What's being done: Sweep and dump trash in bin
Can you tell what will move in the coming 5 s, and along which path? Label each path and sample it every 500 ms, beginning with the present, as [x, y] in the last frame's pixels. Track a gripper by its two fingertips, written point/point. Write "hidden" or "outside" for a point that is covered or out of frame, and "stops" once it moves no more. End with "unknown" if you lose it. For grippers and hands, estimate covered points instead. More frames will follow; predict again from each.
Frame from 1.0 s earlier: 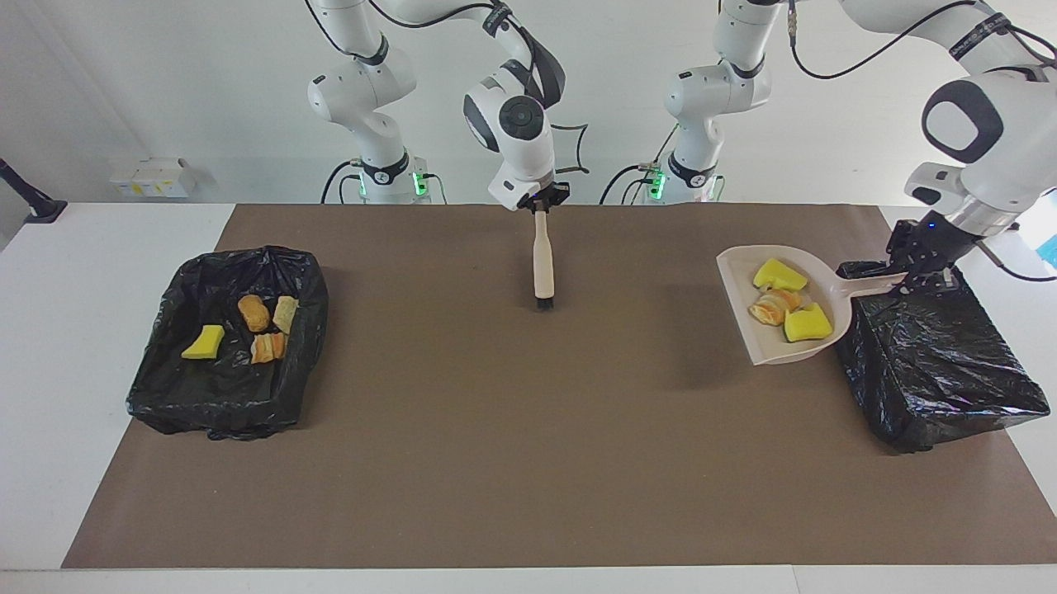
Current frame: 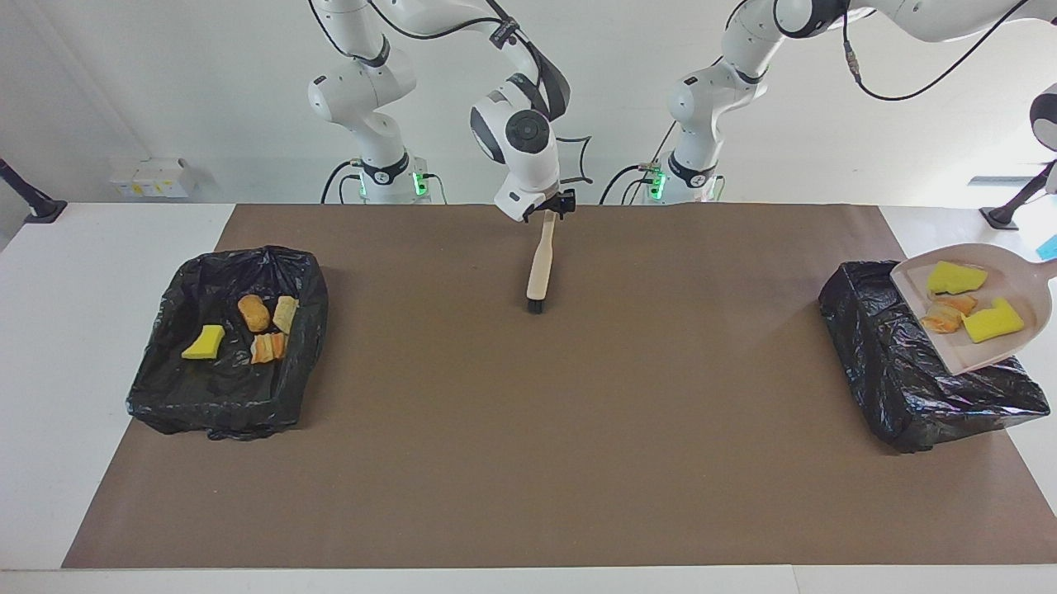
beige dustpan: [976, 305] [984, 302] [1026, 276] [996, 285] [941, 308] [881, 341] [783, 391] [666, 414] [589, 414] [549, 406] [553, 408]
yellow sponge piece: [955, 279] [953, 283] [951, 293] [948, 315] hidden hidden [951, 315] stops
yellow sponge piece: [993, 322] [988, 328] [974, 360] stops
orange croissant: [948, 312] [941, 318] [922, 330] [922, 330] hidden hidden [922, 330] stops
robot's left gripper: outside outside outside outside [998, 234]/[1018, 245] [892, 267]/[911, 274] [783, 291]/[802, 295] [634, 324]/[650, 326] [555, 325]/[571, 327] [539, 325]/[557, 324] [570, 327]/[617, 323]
robot's right gripper: [529, 220]/[559, 217] [512, 246]/[553, 243] [465, 284]/[512, 284] [436, 303]/[485, 303] [379, 276]/[432, 277] [316, 232]/[372, 232] [290, 235]/[346, 234] [281, 235]/[337, 235] stops

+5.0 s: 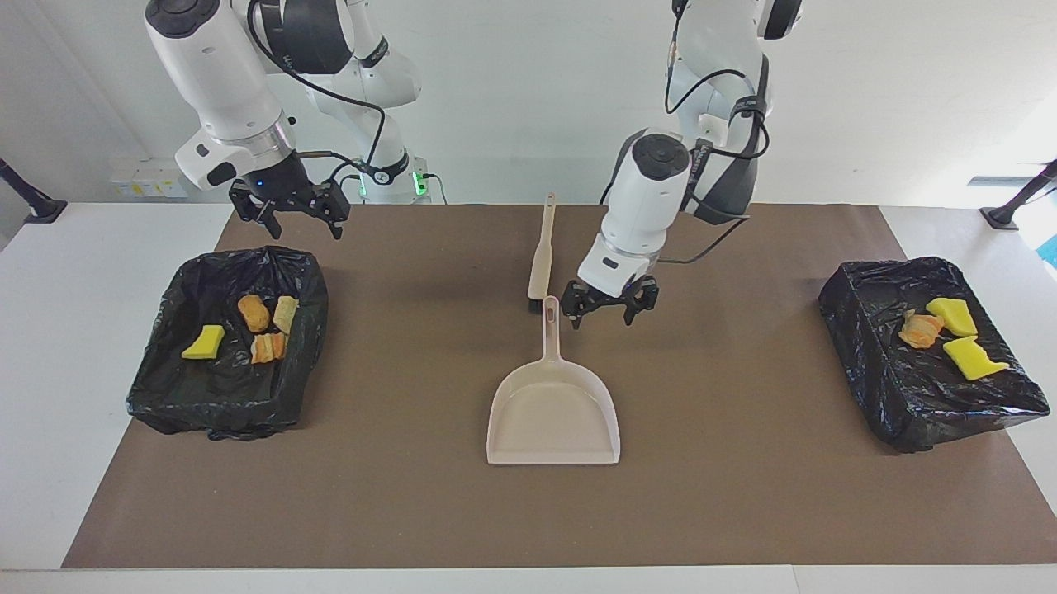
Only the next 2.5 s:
robot's left gripper: [576, 327]/[624, 323] [682, 292]/[735, 295] [783, 266]/[837, 275] [818, 263]/[874, 271] [814, 258]/[871, 263] [803, 226]/[862, 232]

